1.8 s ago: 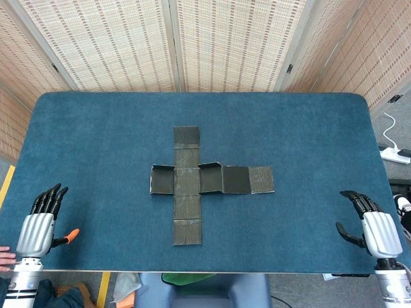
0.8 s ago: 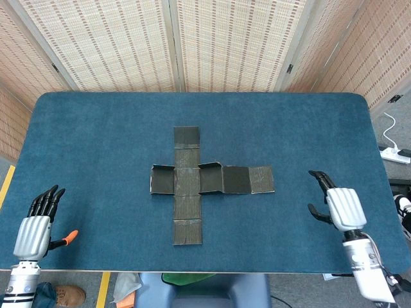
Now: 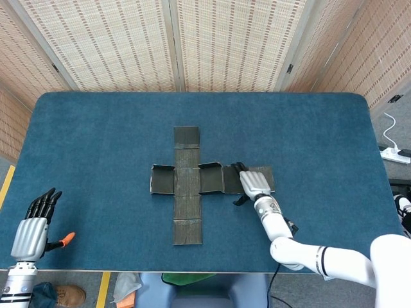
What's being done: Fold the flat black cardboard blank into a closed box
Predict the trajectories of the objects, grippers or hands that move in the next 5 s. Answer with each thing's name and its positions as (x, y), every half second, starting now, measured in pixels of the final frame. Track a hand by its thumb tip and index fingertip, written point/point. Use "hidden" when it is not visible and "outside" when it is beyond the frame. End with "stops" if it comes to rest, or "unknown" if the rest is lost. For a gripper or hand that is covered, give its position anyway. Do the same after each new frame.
black cardboard box blank: (200, 183) (200, 183) (200, 183) (198, 186) (197, 189) (196, 191) (195, 192) (194, 195) (190, 198) (187, 199) (186, 201)
left robot hand: (74, 233)/(62, 192) (72, 235)/(60, 194) (72, 235)/(60, 193) (91, 211)/(88, 176) (121, 196)/(127, 163) (143, 198)/(153, 161) (159, 204)/(168, 163) (169, 210)/(173, 168) (172, 219)/(175, 179) (175, 225)/(176, 187) (176, 225)/(175, 192)
right robot hand: (234, 203)/(232, 165) (231, 199)/(229, 163) (228, 195)/(225, 162) (226, 196)/(222, 166) (224, 199)/(219, 168) (223, 200)/(217, 169) (216, 199)/(208, 169) (203, 198)/(192, 172) (194, 201)/(180, 176) (189, 203)/(174, 179) (189, 203)/(171, 182)

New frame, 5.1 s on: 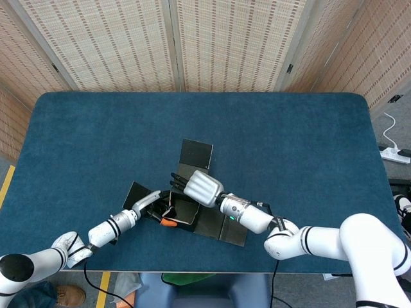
black cardboard box blank: (186, 201) (180, 199) (177, 192) (154, 163) (158, 165) (165, 179) (169, 185) (171, 190) (171, 192) stops
left robot hand: (177, 225)/(175, 193) (166, 219)/(165, 188) (161, 210)/(158, 181) (137, 178)/(137, 162) (143, 180)/(141, 163) (157, 198)/(152, 175) (163, 207)/(158, 179) (170, 216)/(164, 185) (174, 222)/(169, 188) (174, 227)/(170, 188) (174, 229)/(170, 189)
right robot hand: (189, 203)/(171, 183) (218, 194)/(196, 166) (248, 192)/(234, 158) (265, 200)/(264, 160) (228, 201)/(227, 156) (188, 197)/(179, 153) (187, 205)/(172, 175) (186, 214)/(170, 193) (188, 220)/(174, 203) (190, 223)/(176, 207) (191, 225)/(177, 210)

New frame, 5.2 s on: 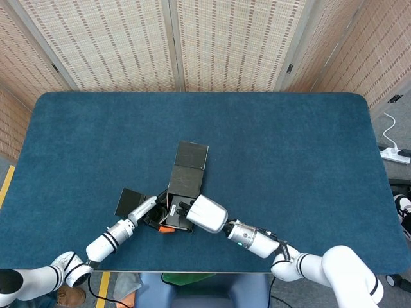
black cardboard box blank: (173, 194) (174, 195) (174, 193) (175, 194) (176, 196) (179, 195) (185, 192) (186, 191) (184, 191) (184, 191) (177, 187)
left robot hand: (174, 230)/(170, 190) (174, 231)/(170, 191) (175, 228)/(171, 193) (175, 229)/(172, 194) (176, 231)/(172, 196) (175, 229)/(174, 196) (173, 225)/(176, 194) (169, 224)/(170, 185) (161, 223)/(159, 176) (156, 223)/(152, 175) (154, 223)/(151, 174)
right robot hand: (191, 225)/(177, 211) (192, 226)/(181, 210) (193, 225)/(181, 209) (193, 226)/(182, 212) (194, 228)/(183, 217) (197, 228)/(186, 217) (202, 225)/(186, 211) (213, 222)/(189, 197) (221, 227)/(206, 191) (209, 238)/(214, 197) (193, 226)/(203, 187)

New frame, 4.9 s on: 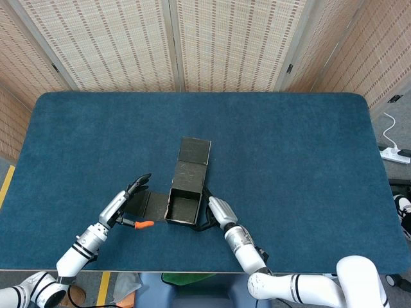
black cardboard box blank: (178, 188) (174, 183) (176, 172) (174, 160) (174, 165) (181, 175) (182, 181) (185, 186) (189, 188) (188, 192) (189, 194)
left robot hand: (153, 223)/(151, 174) (154, 224)/(153, 174) (150, 220)/(147, 181) (155, 239)/(156, 215) (157, 230)/(149, 208) (149, 208)/(147, 184) (150, 210)/(160, 178) (162, 214)/(173, 183) (171, 219)/(182, 195) (175, 224)/(187, 202) (171, 224)/(183, 204)
right robot hand: (193, 228)/(204, 188) (192, 221)/(201, 182) (187, 207)/(201, 174) (181, 193)/(200, 165) (186, 198)/(205, 169) (193, 211)/(208, 179) (191, 218)/(204, 183) (192, 222)/(203, 186) (194, 224)/(205, 187) (197, 226)/(204, 190) (201, 228)/(206, 192)

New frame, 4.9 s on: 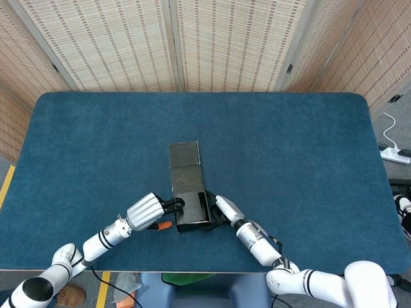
black cardboard box blank: (189, 194) (189, 195) (189, 195) (189, 195) (187, 196) (187, 197) (186, 198) (187, 199) (189, 192) (180, 189) (181, 190)
left robot hand: (172, 223)/(184, 203) (168, 225)/(181, 205) (167, 224)/(180, 206) (165, 225)/(180, 208) (163, 228)/(179, 211) (162, 232)/(180, 213) (163, 232)/(180, 215) (165, 231)/(179, 214) (162, 224)/(179, 204) (156, 221)/(172, 190) (153, 222)/(162, 181)
right robot hand: (200, 228)/(205, 192) (202, 229)/(206, 193) (201, 229)/(205, 193) (201, 230)/(204, 193) (200, 232)/(203, 194) (200, 233)/(203, 195) (200, 234)/(202, 196) (199, 235)/(202, 197) (198, 228)/(205, 191) (189, 225)/(196, 189) (194, 232)/(199, 192)

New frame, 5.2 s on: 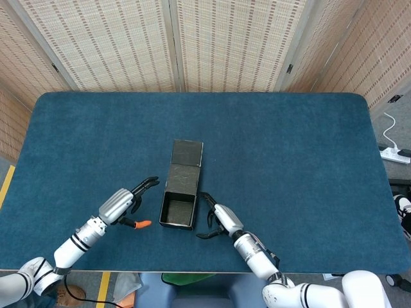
black cardboard box blank: (182, 191) (182, 191) (182, 191) (184, 189) (178, 182) (174, 180) (170, 202) (170, 213) (170, 217) stops
left robot hand: (152, 223)/(159, 178) (152, 227)/(157, 184) (163, 227)/(164, 187) (172, 227)/(169, 187) (169, 220)/(163, 183) (165, 220)/(158, 182) (155, 223)/(164, 186) (153, 224)/(169, 187) (156, 225)/(169, 187) (153, 223)/(156, 181) (143, 211)/(143, 168)
right robot hand: (196, 235)/(200, 193) (216, 226)/(216, 180) (223, 215)/(224, 167) (228, 215)/(230, 172) (224, 205)/(227, 173) (200, 186)/(203, 158) (164, 189)/(165, 166) (162, 208)/(161, 183) (168, 224)/(163, 194) (171, 227)/(158, 194) (173, 230)/(155, 202)

